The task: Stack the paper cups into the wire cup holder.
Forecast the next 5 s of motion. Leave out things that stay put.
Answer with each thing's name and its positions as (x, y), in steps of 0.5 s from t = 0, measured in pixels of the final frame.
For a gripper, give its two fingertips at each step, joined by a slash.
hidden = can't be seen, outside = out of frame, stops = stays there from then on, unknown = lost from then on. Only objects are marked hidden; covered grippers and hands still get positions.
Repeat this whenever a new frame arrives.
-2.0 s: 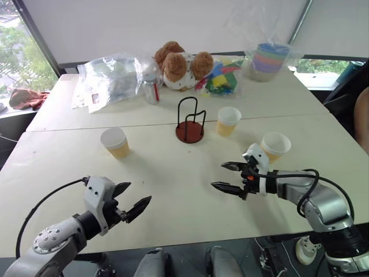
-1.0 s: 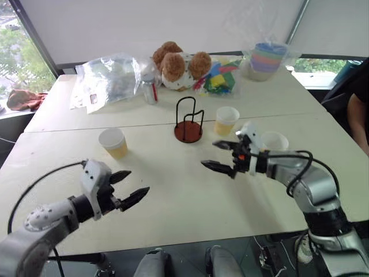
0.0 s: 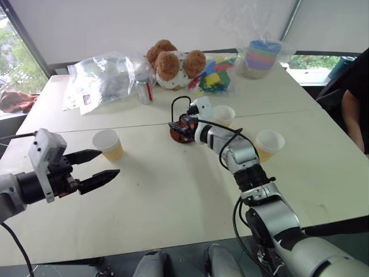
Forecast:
wire cup holder with wooden base: (184, 123) (179, 129) (185, 154) (190, 163) stops
yellow paper cup: (268, 146) (268, 146) hidden hidden (273, 147) (273, 147) (273, 147) (272, 147) (260, 128) (233, 109) (210, 135)
left gripper: (102, 152)/(120, 170) (106, 154)/(123, 174) (117, 157)/(132, 178) (123, 158)/(137, 178) (129, 154)/(140, 179) (135, 148)/(144, 175) (133, 150)/(143, 176) (136, 150)/(145, 175) (134, 149)/(143, 174) stops
right gripper: (176, 122)/(168, 124) (172, 129)/(171, 132) (183, 155)/(183, 159) (191, 157)/(198, 185) (229, 152)/(228, 176) (262, 130)/(255, 152) (272, 129)/(266, 152) (273, 138)/(269, 155) (259, 127)/(257, 134) (238, 104)/(238, 112) (217, 120)/(221, 132)

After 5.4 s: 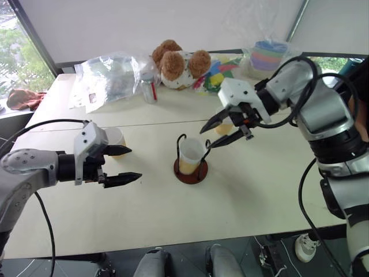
yellow paper cup: (228, 120) (224, 119) (220, 118) (217, 117) (205, 104) (195, 131) (190, 149) (191, 152) (194, 152) stops
left gripper: (132, 151)/(142, 174) (129, 147)/(140, 171) (125, 144)/(137, 168) (122, 139)/(135, 164) (123, 141)/(133, 165) (127, 140)/(138, 164) (128, 142)/(139, 166) (120, 137)/(130, 161) (110, 131)/(117, 155) (107, 131)/(110, 155) (115, 144)/(117, 147)
right gripper: (199, 133)/(207, 148) (205, 127)/(210, 141) (214, 123)/(215, 131) (219, 120)/(217, 124) (217, 103)/(214, 112) (207, 128)/(205, 138) (195, 127)/(211, 149) (192, 124)/(204, 150) (191, 121)/(195, 149) (191, 117)/(187, 146) (198, 112)/(191, 139)

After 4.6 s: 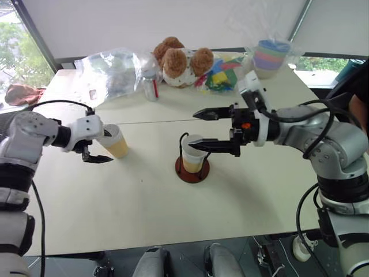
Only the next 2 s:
yellow paper cup: (114, 141) (117, 124) (148, 82) (173, 111) (197, 139)
left gripper: (112, 136)/(114, 159) (121, 133)/(123, 136) (150, 95)/(151, 100) (174, 114)/(168, 125) (197, 133)/(184, 149)
right gripper: (193, 115)/(188, 144) (207, 114)/(200, 141) (241, 125)/(232, 150) (242, 131)/(232, 156) (244, 138)/(231, 162)

